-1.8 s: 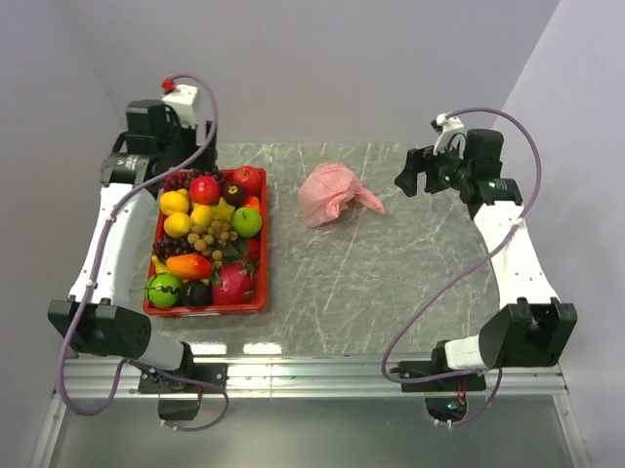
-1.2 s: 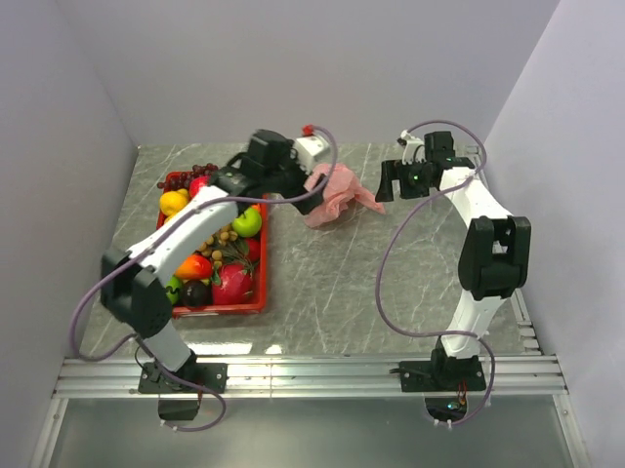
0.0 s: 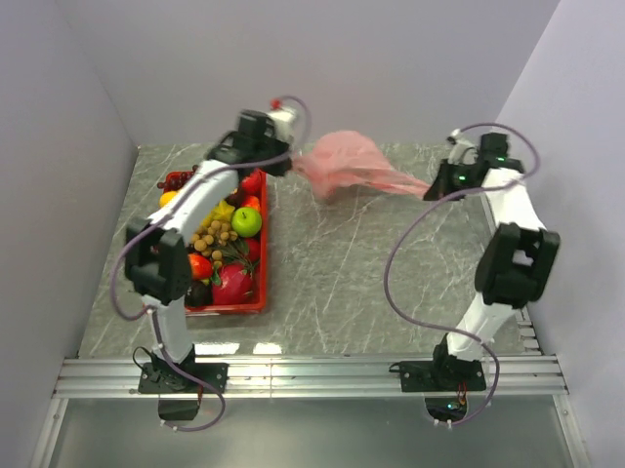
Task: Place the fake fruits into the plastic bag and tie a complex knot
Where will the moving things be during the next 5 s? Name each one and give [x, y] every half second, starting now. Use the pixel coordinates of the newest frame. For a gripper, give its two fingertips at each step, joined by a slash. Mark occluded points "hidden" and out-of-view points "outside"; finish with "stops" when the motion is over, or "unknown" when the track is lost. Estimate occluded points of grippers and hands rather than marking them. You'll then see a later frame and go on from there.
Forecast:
pink plastic bag: [350, 166] [341, 192] [338, 206] [343, 212] [348, 221] [350, 232] [346, 226] [347, 222] [346, 218] stops
robot's left gripper: [291, 167]/[291, 167] [287, 170]/[287, 170] [297, 200]/[297, 200] [296, 208]/[296, 208] [276, 171]/[279, 175] [264, 189]/[288, 196] [314, 215]/[336, 217] [281, 219]/[302, 223] [274, 180]/[298, 197] [169, 170]/[203, 166] [178, 190]/[209, 180]
robot's right gripper: [424, 198]/[424, 198] [417, 241]/[436, 234] [371, 213]/[393, 190] [332, 200]/[347, 179] [370, 212]/[370, 212] [370, 228]/[370, 228] [366, 219]/[366, 219] [387, 237]/[387, 237] [381, 229]/[381, 229] stops

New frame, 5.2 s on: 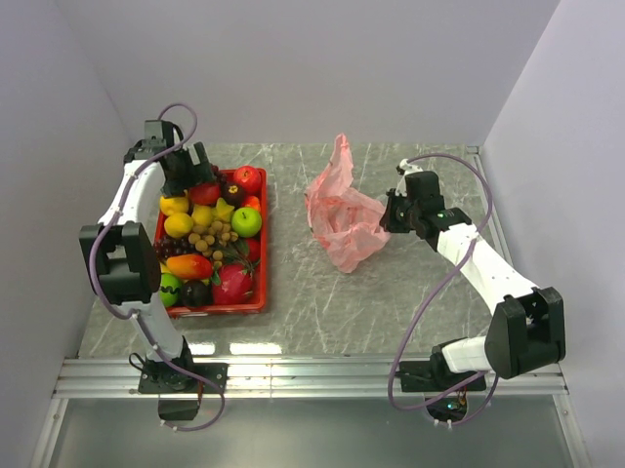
red apple: [204, 189] [209, 185] [232, 156] [323, 200] [335, 239] stops
green apple: [246, 221] [246, 221] [246, 221] [246, 221] [246, 221] [246, 221] [247, 222] [248, 222] [254, 211] [317, 203] [345, 229]
robot's left gripper: [185, 194]/[214, 183] [193, 194]/[217, 185] [222, 152]/[246, 150] [325, 184]/[345, 195] [296, 186]/[322, 195] [283, 202]/[310, 213] [252, 192]/[262, 221] [251, 206]/[257, 234] [251, 211]/[257, 236] [314, 174]/[325, 199] [338, 195]/[353, 217]

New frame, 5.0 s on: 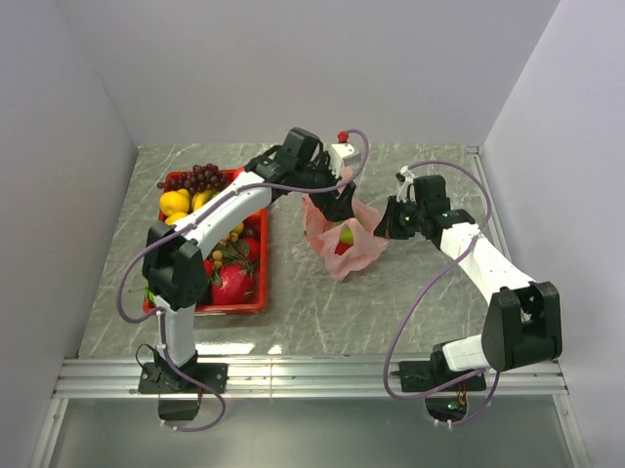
orange-red mango: [188, 266] [188, 266] [188, 266] [188, 266] [188, 266] [187, 266] [178, 261] [241, 235] [324, 204] [352, 219] [349, 245]
robot's left gripper: [338, 195]/[353, 217] [212, 185]/[239, 209] [156, 259]/[187, 282] [151, 259]/[176, 287] [179, 245]/[196, 273] [184, 250]/[200, 277] [186, 251]/[196, 268] [191, 209]/[201, 230] [329, 185]/[337, 202] [359, 208]/[369, 228] [297, 167]/[316, 190]

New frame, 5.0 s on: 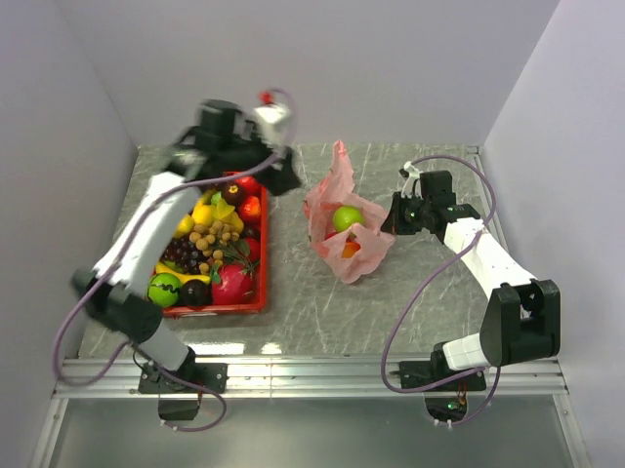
orange-red mango: [349, 247] [351, 248] [352, 248] [353, 249] [353, 249] [353, 249] [353, 249] [354, 249] [356, 254] stops
small striped green watermelon: [164, 290] [164, 290] [164, 290] [164, 290] [164, 290] [162, 286] [175, 252] [277, 171] [365, 228] [369, 243] [370, 244]
robot's left gripper: [282, 162]/[304, 185] [180, 246]/[209, 271] [150, 261]/[176, 290] [156, 274]/[175, 303] [154, 276]/[171, 305] [155, 279]/[170, 303] [148, 240]/[167, 267] [272, 155]/[289, 184] [357, 223]/[365, 249] [317, 187]/[335, 214] [200, 226]/[230, 244]

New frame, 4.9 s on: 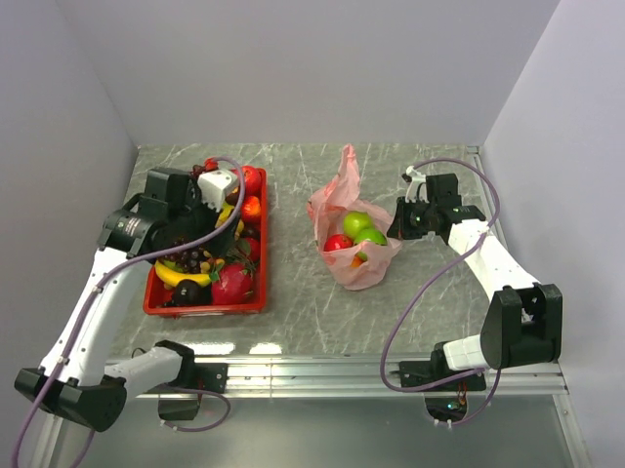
tan longan bunch: [214, 243] [214, 243] [214, 243] [214, 244] [213, 241] [235, 211] [293, 224] [351, 236] [352, 222] [342, 238] [346, 228]
robot's left gripper: [205, 222]/[235, 242] [226, 231]/[237, 260] [240, 242]/[231, 269] [242, 247]/[236, 260] [240, 239]/[238, 242] [268, 192]/[268, 195] [347, 160]/[348, 163] [368, 226]/[369, 229] [376, 205]/[377, 207] [357, 223]/[361, 236] [332, 151]/[347, 172]
robot's right gripper: [388, 234]/[388, 234] [388, 235]/[388, 235] [388, 235]/[388, 235] [388, 235]/[388, 235] [388, 235]/[388, 235] [388, 235]/[388, 235] [388, 235]/[388, 235] [392, 228]/[392, 228] [390, 220]/[390, 220] [395, 202]/[395, 202] [390, 201]/[390, 201]

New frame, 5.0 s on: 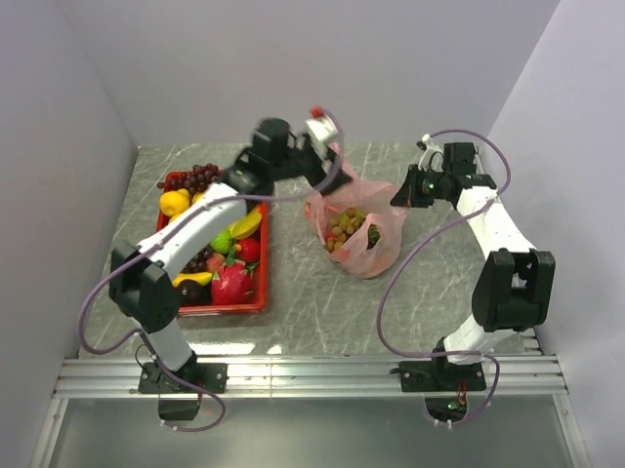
pink plastic bag: [356, 220] [346, 219] [347, 219] [346, 220] [344, 221] [342, 219] [347, 221] [349, 224] [349, 224] [352, 220] [367, 198]
small striped green watermelon: [368, 235] [359, 225] [359, 225] [359, 225] hidden hidden hidden hidden hidden hidden hidden
tan longan bunch: [347, 228] [344, 230] [345, 230] [343, 229] [342, 226] [345, 221] [351, 215] [353, 218] [353, 218] [353, 218] hidden
robot's left gripper: [338, 157]/[353, 179] [335, 170]/[340, 202] [374, 193]/[371, 227] [387, 193]/[383, 224] [389, 209]/[389, 210] [392, 201]/[392, 201] [397, 172]/[399, 181] [256, 122]/[278, 122] [286, 162]/[306, 150] [313, 176]/[316, 174] [307, 124]/[307, 124]
robot's right gripper: [390, 203]/[390, 203] [366, 191]/[366, 191] [364, 183]/[381, 181] [407, 177]/[429, 174] [387, 229]/[408, 210] [366, 213]/[384, 195] [369, 204]/[369, 204] [374, 218]/[374, 218] [374, 216]/[374, 216] [374, 216]/[374, 216] [402, 184]/[402, 184]

